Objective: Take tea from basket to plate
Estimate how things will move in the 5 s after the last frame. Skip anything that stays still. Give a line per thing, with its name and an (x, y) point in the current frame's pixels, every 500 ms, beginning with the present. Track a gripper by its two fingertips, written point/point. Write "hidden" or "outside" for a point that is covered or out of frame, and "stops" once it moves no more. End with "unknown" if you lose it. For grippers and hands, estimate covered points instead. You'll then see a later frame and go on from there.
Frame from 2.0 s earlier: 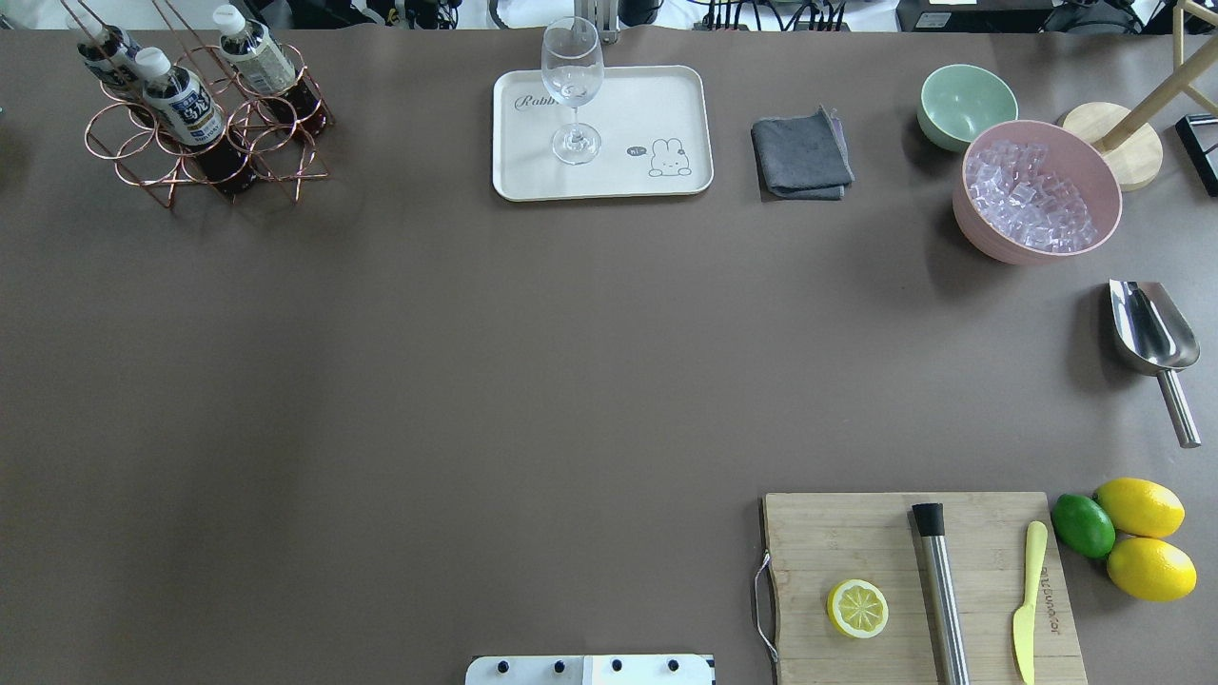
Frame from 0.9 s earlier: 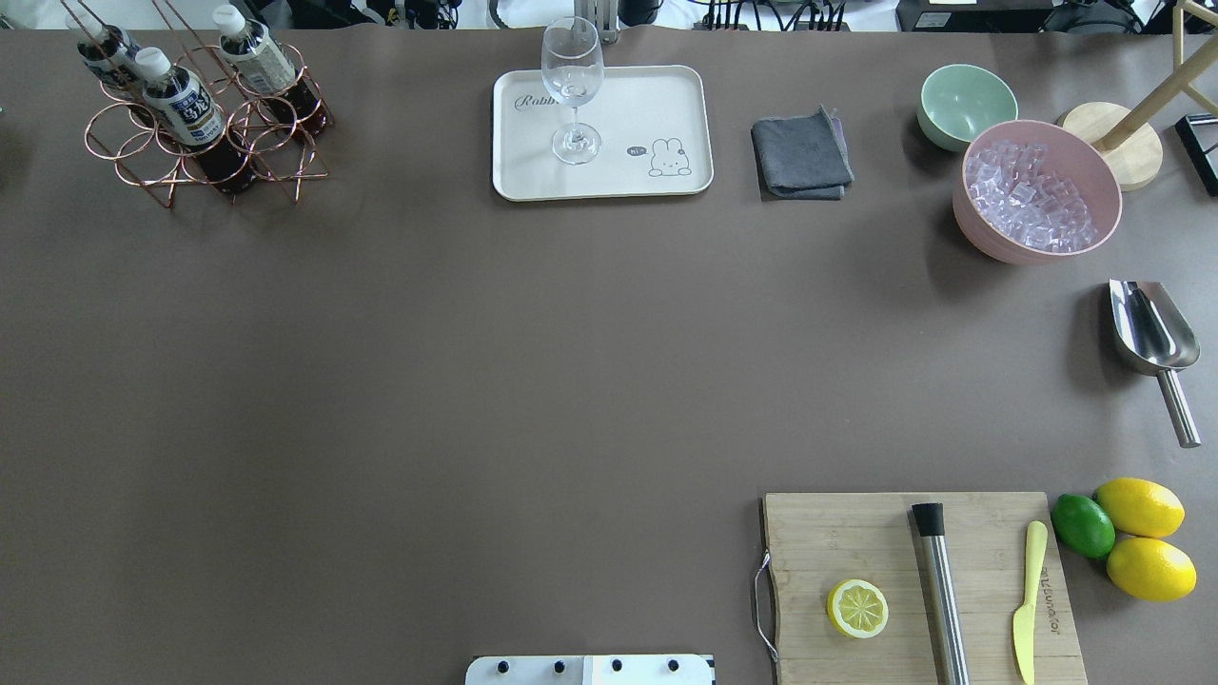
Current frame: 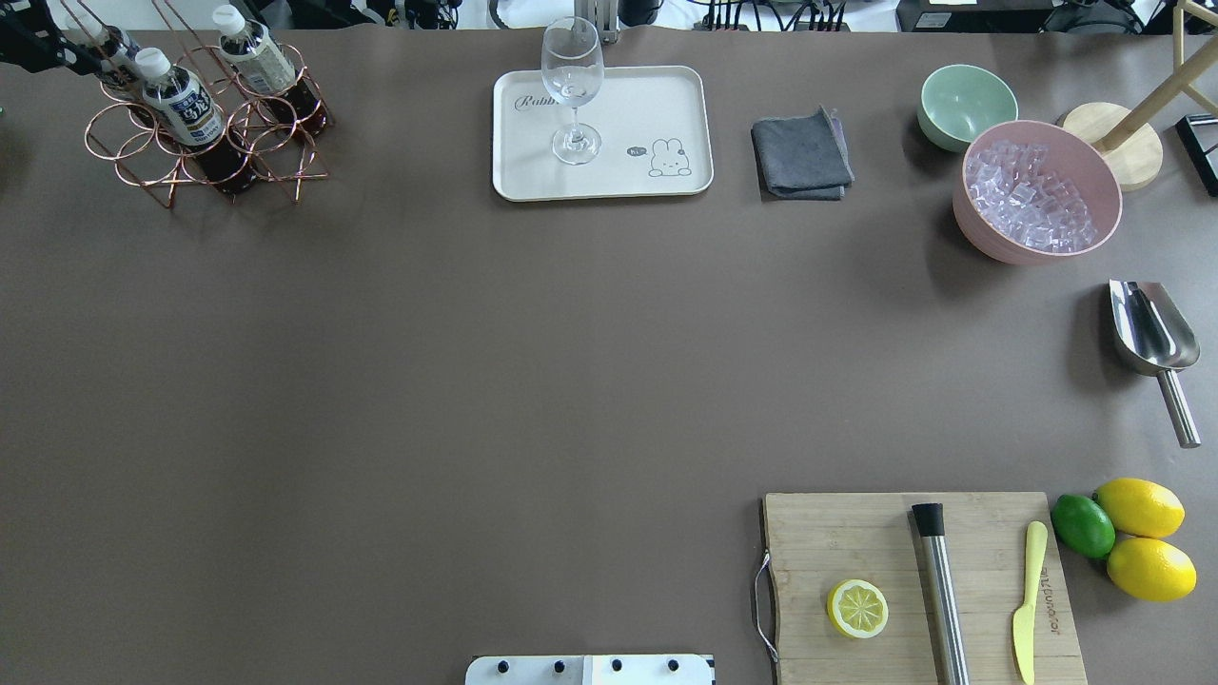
copper wire basket: (200, 114) (200, 114) (200, 114) (200, 114) (200, 114) (198, 116) (186, 130) (187, 147) (224, 175) (390, 266) (566, 373)
tea bottle with white cap: (272, 74) (272, 74) (272, 74) (272, 74) (272, 74) (272, 75) (269, 80) (276, 91) (309, 115) (466, 197) (638, 307)
tea bottle with white cap: (198, 124) (198, 124) (198, 124) (198, 124) (198, 124) (195, 126) (177, 138) (176, 156) (218, 189) (389, 284) (567, 397)
tea bottle with white cap: (133, 84) (133, 84) (133, 84) (133, 84) (133, 84) (130, 84) (112, 83) (108, 91) (139, 123) (302, 221) (475, 332)
left gripper: (105, 72)/(110, 49) outside outside outside outside outside outside outside outside (289, 122)/(288, 102) (524, 260)/(524, 241)

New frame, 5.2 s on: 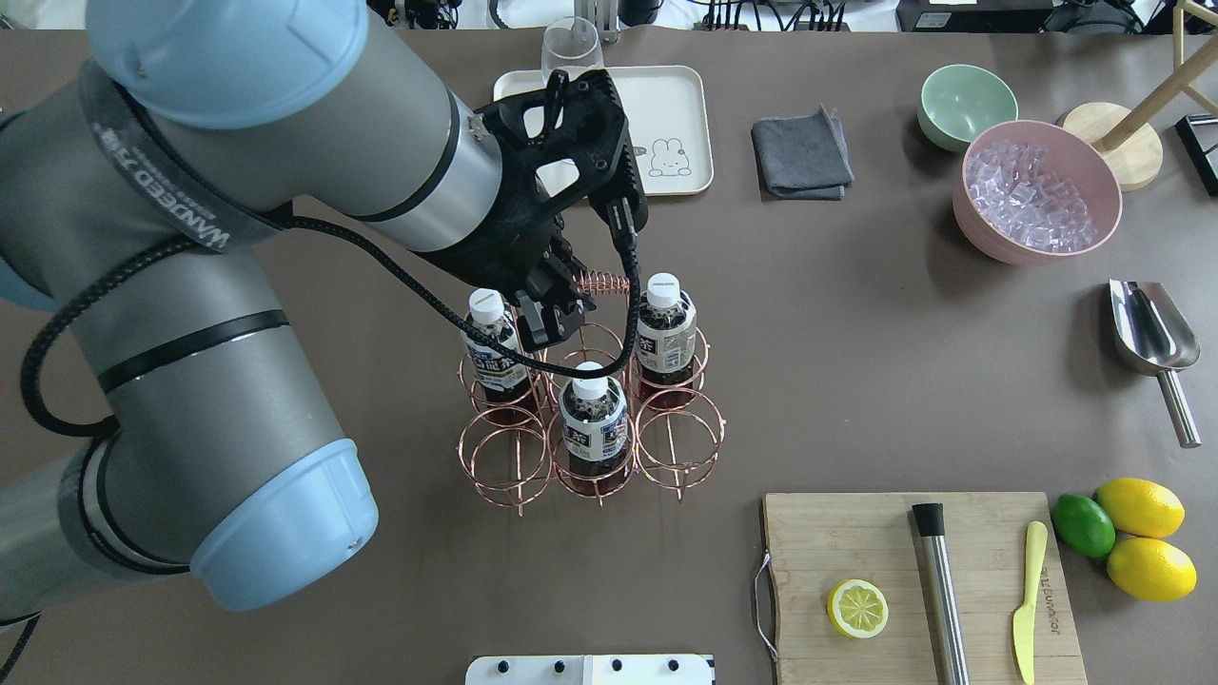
tea bottle with white cap: (666, 341) (683, 327) (675, 332) (672, 341) (672, 342) (672, 342) (672, 342) (672, 342) (674, 326) (686, 247) (697, 168)
left gripper: (577, 295)/(577, 276) (592, 307)/(592, 288) (593, 314)/(593, 295) (596, 320)/(596, 301) (594, 320)/(594, 301) (594, 320)/(594, 301) (594, 320)/(594, 301) (594, 320)/(594, 301) (593, 319)/(593, 300) stops
right gripper: outside outside outside (1026, 233)/(1109, 263) (864, 236)/(946, 283) (718, 250)/(802, 307) (680, 269)/(750, 315) (667, 289)/(714, 317) (659, 286)/(689, 299) (673, 198)/(707, 209) (686, 110)/(726, 119)

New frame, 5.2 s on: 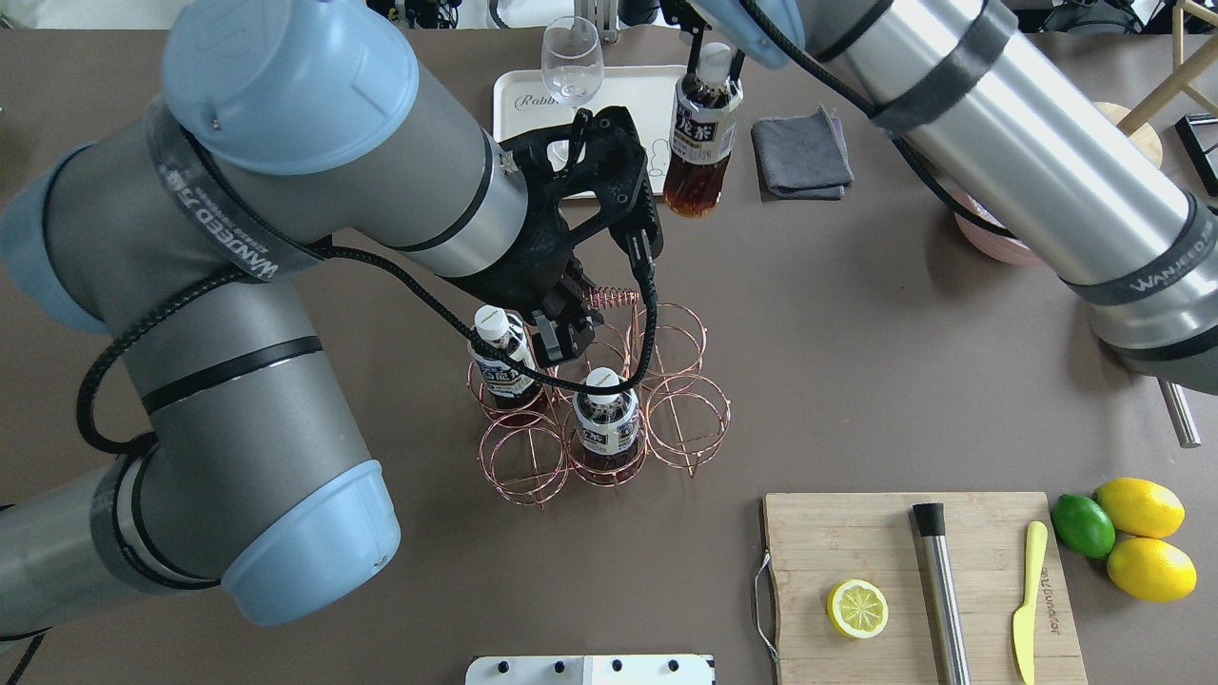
copper wire basket: (599, 398) (613, 374) (574, 357) (498, 331) (345, 279) (219, 221) (148, 162) (155, 86) (130, 80) (162, 73) (148, 80)
tea bottle with white cap: (702, 131) (694, 87) (683, 84) (673, 84) (666, 91) stops
tea bottle with white cap: (607, 422) (613, 402) (572, 386) (494, 359) (338, 305) (203, 245) (130, 183) (132, 102) (106, 88) (132, 80) (123, 84)
tea bottle with white cap: (506, 362) (512, 335) (474, 326) (399, 301) (251, 240) (128, 182) (57, 127) (71, 55) (46, 41) (84, 37) (73, 40)
left gripper: (588, 308)/(588, 289) (570, 292)/(570, 273) (507, 260)/(505, 241) (408, 219)/(405, 200) (223, 155)/(219, 136) (105, 108)/(101, 89) outside outside outside outside outside
right gripper: (693, 68)/(735, 76) (686, 28)/(726, 36) (673, 27)/(711, 34) (661, 29)/(696, 34) (653, 35)/(687, 39) (647, 30)/(682, 37) (755, 71)/(783, 73) (1071, 205)/(1077, 183) outside outside outside

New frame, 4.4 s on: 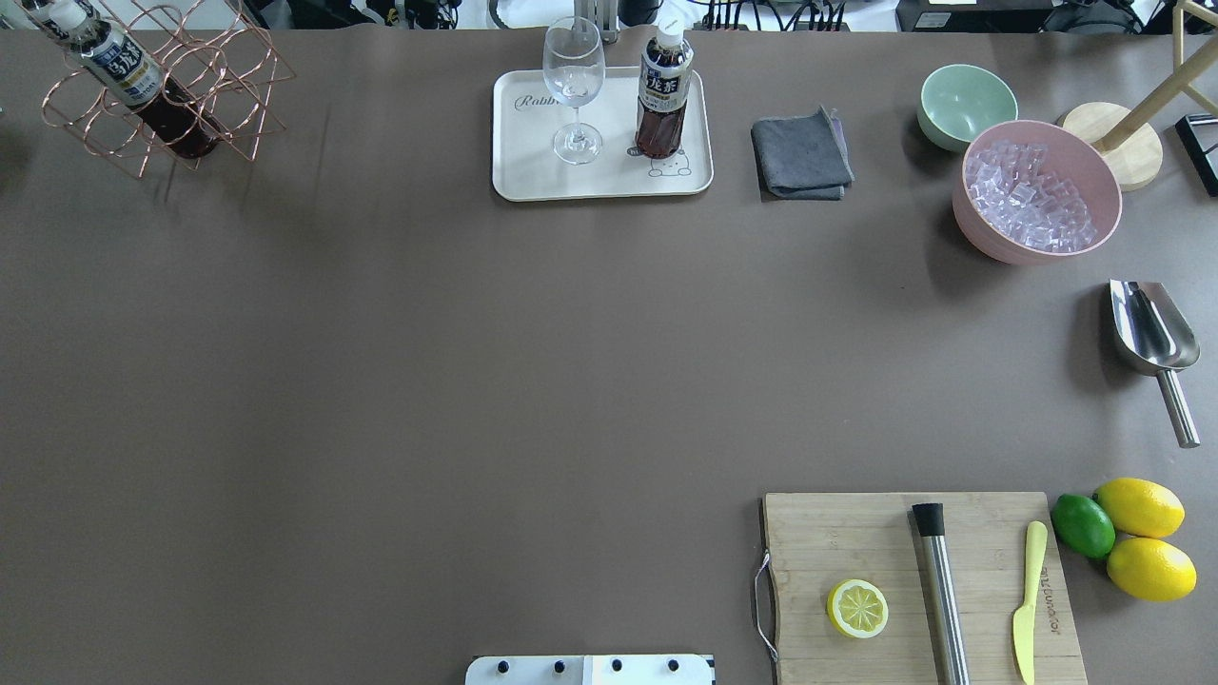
copper wire basket: (164, 72) (150, 79) (135, 86) (151, 91) (171, 96) (192, 100) stops
tea bottle with white cap: (133, 80) (124, 83) (116, 87) (132, 96) (152, 107) (173, 117) stops
tea bottle with white cap: (86, 36) (74, 40) (63, 43) (80, 50) (101, 57) (123, 64) stops

